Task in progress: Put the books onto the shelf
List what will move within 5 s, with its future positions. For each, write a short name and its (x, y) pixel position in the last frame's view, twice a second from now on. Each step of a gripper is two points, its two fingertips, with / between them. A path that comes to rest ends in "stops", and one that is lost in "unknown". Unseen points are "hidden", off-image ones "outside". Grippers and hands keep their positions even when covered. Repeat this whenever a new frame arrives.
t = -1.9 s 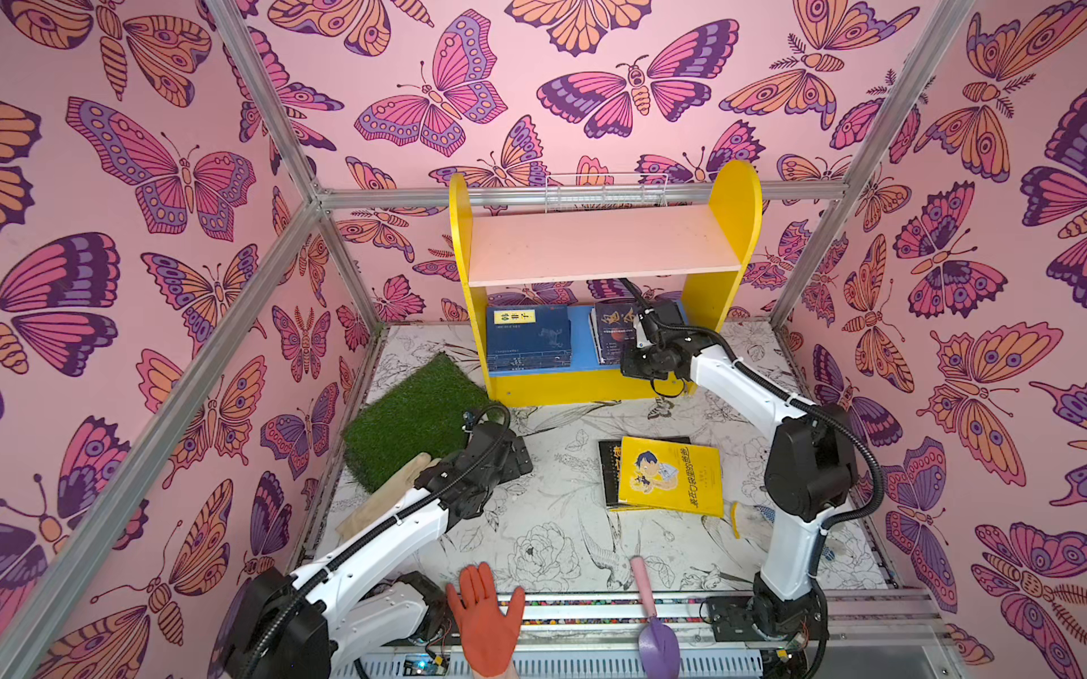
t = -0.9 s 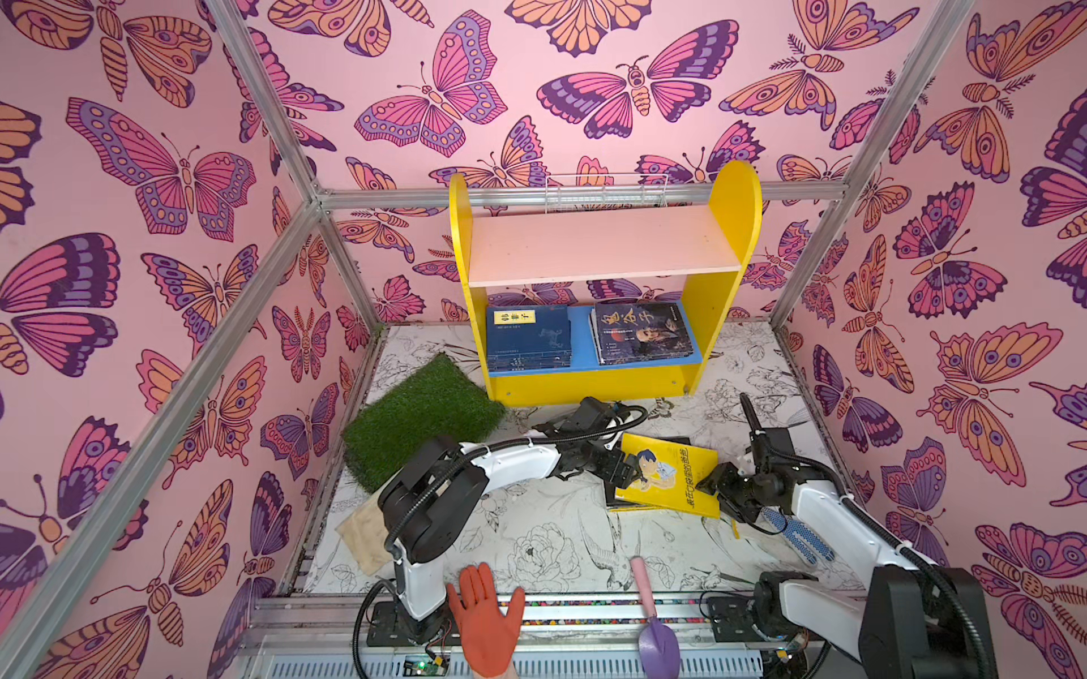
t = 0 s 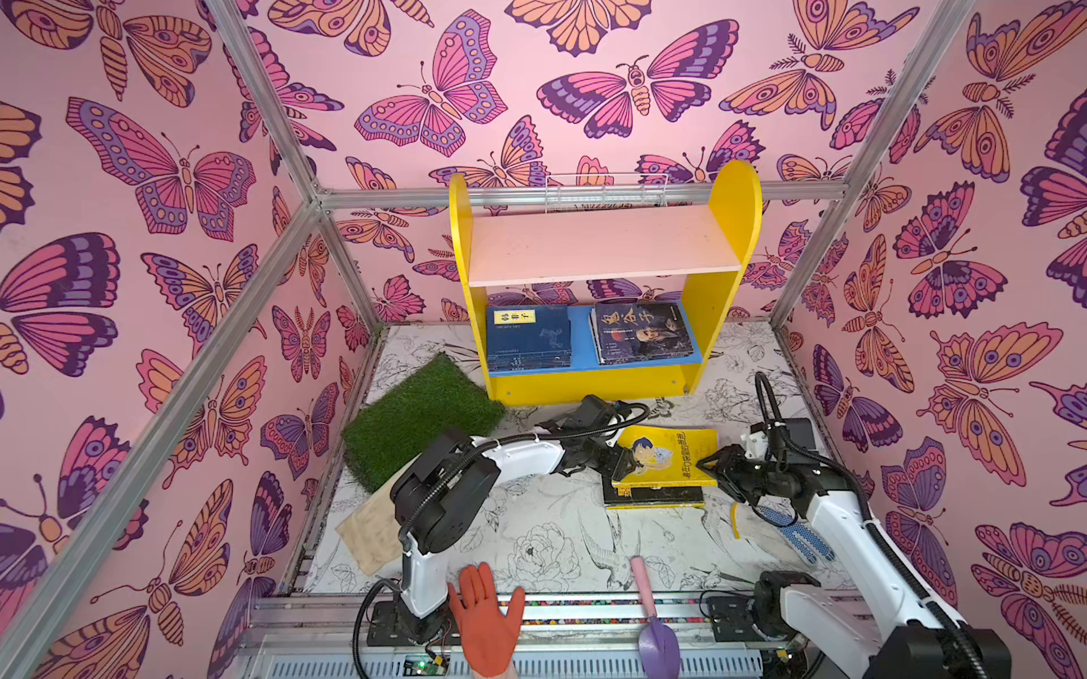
yellow book with cartoon man: (666, 457) (673, 467) (676, 467) (675, 468) (674, 468) (673, 454) (669, 434) (663, 421) (654, 417) (649, 404) (646, 390)
left gripper: (623, 475)/(635, 455) (623, 474)/(634, 450) (625, 472)/(632, 446) (625, 471)/(632, 446) (625, 470)/(632, 447) (621, 469)/(629, 451) (608, 452)/(613, 439) (607, 439)/(621, 425) (608, 431)/(619, 419) (602, 419)/(613, 409) (598, 408)/(609, 398)
right gripper: (708, 474)/(696, 463) (715, 492)/(703, 479) (717, 501)/(703, 485) (714, 507)/(701, 488) (716, 506)/(704, 488) (724, 482)/(713, 470) (724, 457)/(714, 445) (719, 446)/(711, 433) (709, 448)/(700, 431) (706, 436)/(696, 415) (698, 424)/(690, 399)

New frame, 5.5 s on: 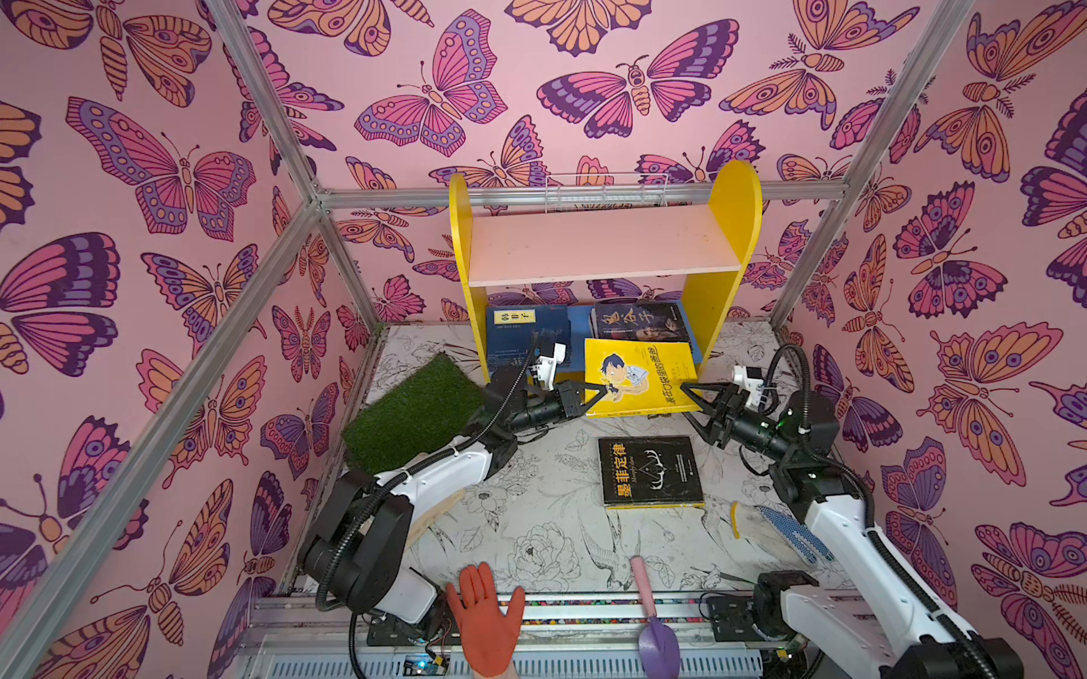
yellow book with cartoon man: (642, 377) (636, 382) (639, 379) (640, 361) (649, 339) (651, 325) (645, 316) (639, 311) (640, 321) (644, 330) (645, 331)
left gripper: (596, 399)/(606, 389) (592, 404)/(602, 394) (595, 404)/(605, 393) (603, 392)/(613, 380) (591, 399)/(604, 375) (561, 427)/(571, 398) (528, 460)/(529, 432) (508, 480)/(504, 453) stops
right gripper: (688, 416)/(681, 385) (688, 413)/(680, 395) (694, 404)/(686, 392) (698, 385)/(689, 371) (706, 361)/(697, 345) (706, 345)/(697, 327) (696, 334)/(687, 316) (688, 328)/(679, 311) (687, 337)/(680, 321) (689, 350)/(686, 334) (674, 372)/(682, 351)

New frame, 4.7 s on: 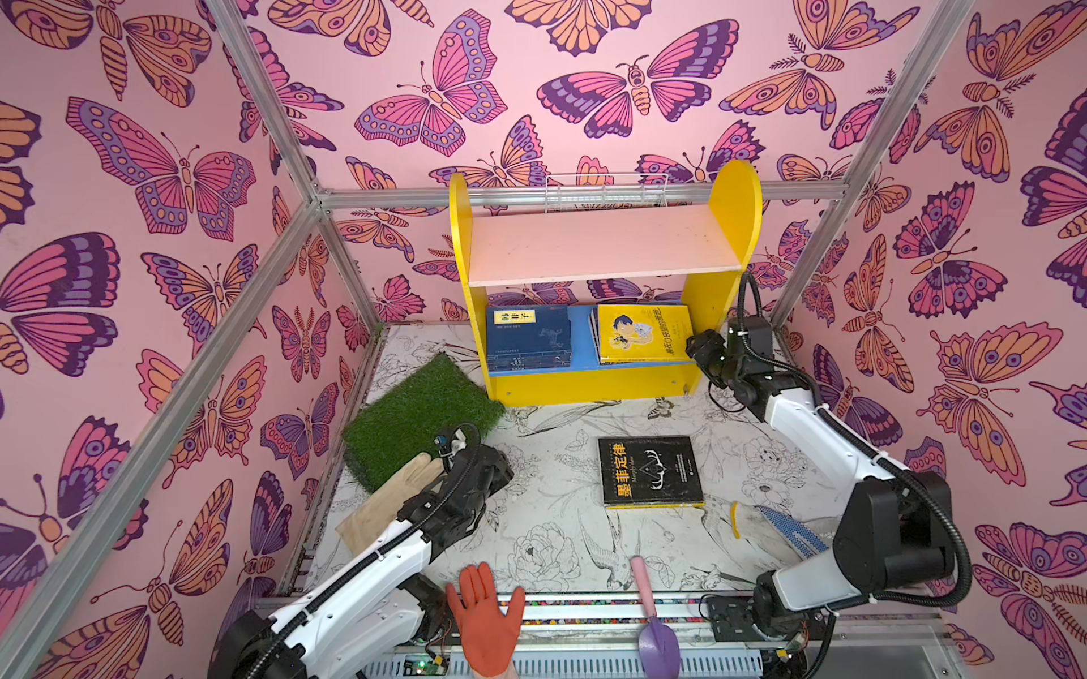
black book with antlers: (650, 470) (650, 470) (650, 470) (650, 470) (650, 470) (651, 470) (656, 470) (664, 472) (670, 475) stops
left gripper: (508, 480)/(504, 453) (513, 477)/(506, 450) (513, 477)/(506, 450) (534, 470)/(530, 442) (563, 468)/(563, 439) (597, 487)/(604, 460) (609, 494)/(620, 465) (616, 495)/(627, 465) (622, 495)/(632, 465) stops
right gripper: (690, 355)/(690, 338) (664, 384)/(678, 360) (650, 370)/(659, 346) (655, 378)/(663, 355) (664, 404)/(671, 381) (688, 478)/(687, 456) (699, 486)/(698, 464) (711, 495)/(708, 471) (723, 506)/(718, 480) (729, 509)/(722, 484) (727, 500)/(718, 480)

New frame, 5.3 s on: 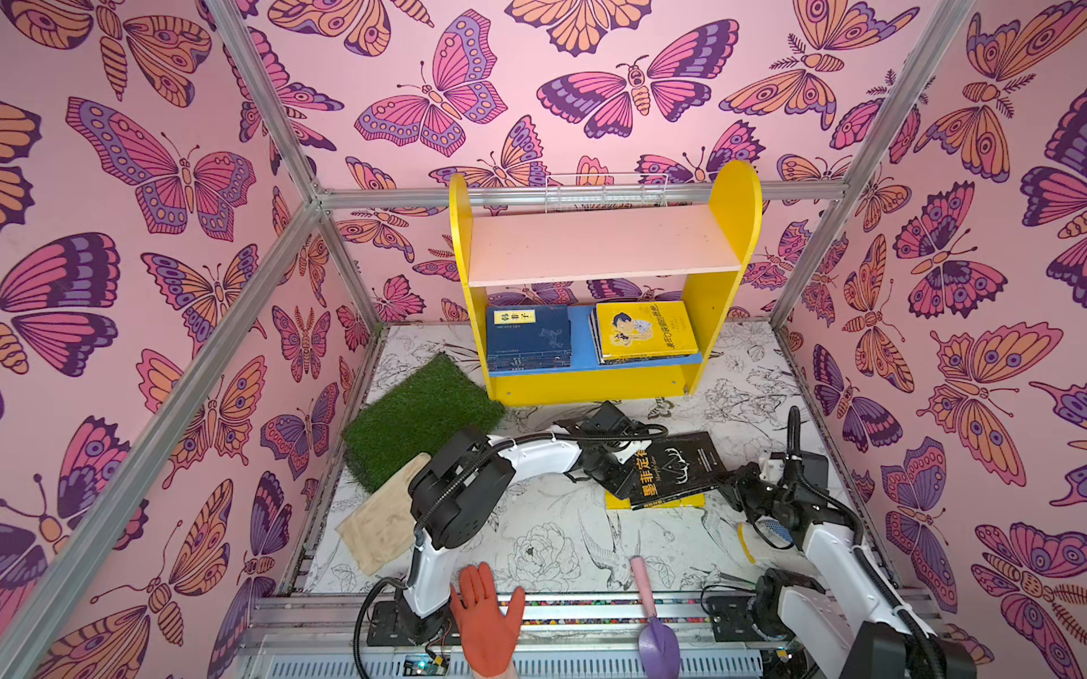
black book with antlers: (674, 469) (678, 435) (659, 392) (644, 370) (639, 348) (644, 327) stops
left gripper: (630, 497)/(635, 470) (598, 457)/(611, 438) (599, 433)/(610, 416) (596, 423)/(605, 408) (597, 403)/(600, 387) (608, 371)/(603, 351) (614, 356)/(609, 340) (615, 352)/(608, 335) (619, 350)/(615, 330) (571, 424)/(566, 398) (536, 462)/(528, 433)
right gripper: (725, 494)/(715, 477) (731, 460)/(721, 444) (713, 414)/(700, 397) (702, 398)/(691, 380) (704, 401)/(695, 381) (717, 418)/(712, 396) (717, 426)/(714, 406) (714, 433)/(709, 413) (711, 436)/(706, 416) (671, 415)/(664, 396) (634, 386)/(636, 366)

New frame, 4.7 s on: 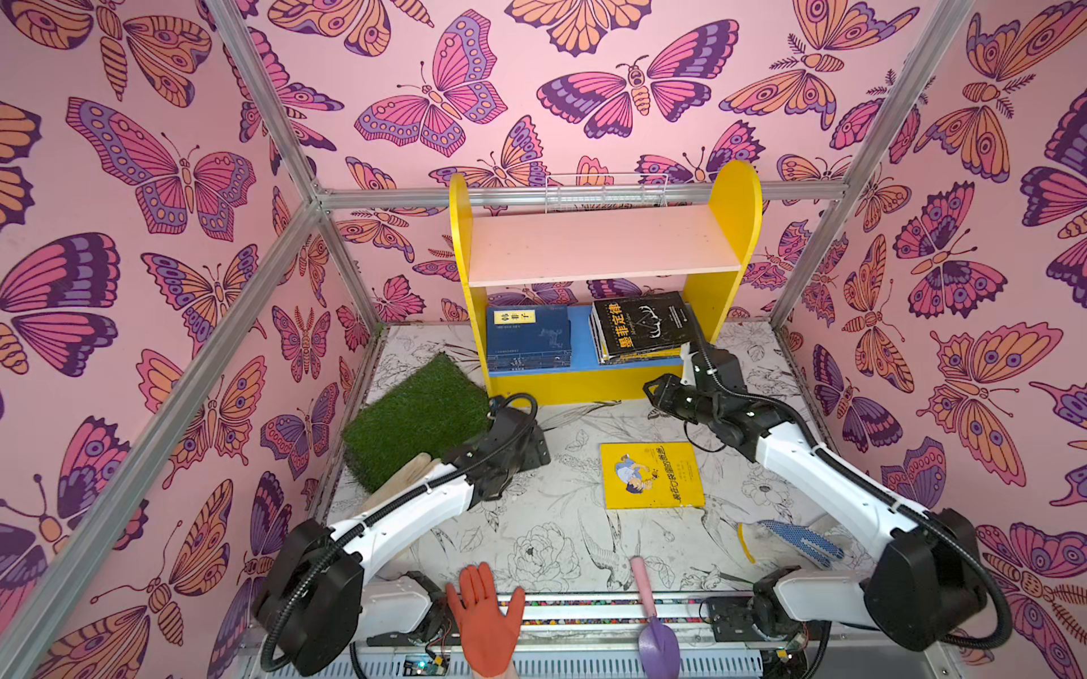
yellow book with blue illustration: (652, 474) (652, 474) (652, 474) (652, 474) (652, 474) (642, 469) (632, 460) (625, 450) (619, 439) (618, 426) (620, 421)
left gripper: (547, 462)/(540, 433) (528, 462)/(520, 433) (528, 462)/(520, 433) (559, 464)/(558, 437) (601, 482)/(610, 455) (610, 485)/(621, 461) (605, 474)/(615, 450) (595, 469)/(605, 449) (576, 466)/(589, 451) (571, 462)/(589, 446) (574, 438)/(586, 426)
right gripper: (652, 404)/(644, 385) (622, 373)/(630, 353) (617, 368)/(625, 348) (642, 404)/(646, 385) (701, 494)/(695, 480) (689, 487)/(676, 475) (681, 479)/(669, 467) (677, 469)/(665, 457) (672, 459)/(660, 447) (668, 448)/(656, 436) (671, 450)/(659, 438)

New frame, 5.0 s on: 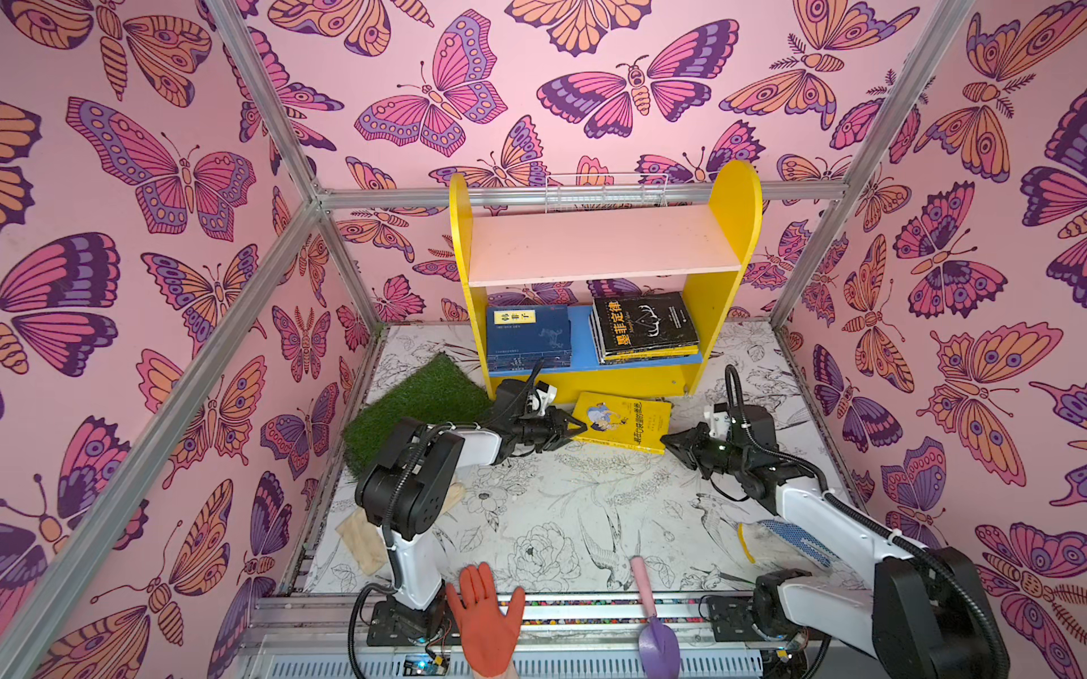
yellow book with blue illustration: (620, 421) (622, 404) (642, 374) (642, 333) (643, 319) stops
left gripper: (574, 438)/(586, 426) (577, 421)/(587, 411) (591, 396)/(601, 383) (599, 366)/(609, 349) (606, 350)/(615, 332) (619, 344)/(628, 322) (629, 340)/(630, 314) (621, 370)/(620, 341) (546, 430)/(540, 402) (517, 465)/(507, 439) (518, 465)/(510, 438)
right gripper: (671, 450)/(659, 438) (678, 448)/(666, 436) (705, 445)/(695, 428) (707, 452)/(698, 435) (706, 454)/(698, 437) (705, 455)/(696, 438) (701, 453)/(692, 436) (685, 437)/(675, 420) (654, 382)/(660, 361) (647, 362)/(656, 338) (649, 358)/(659, 334)

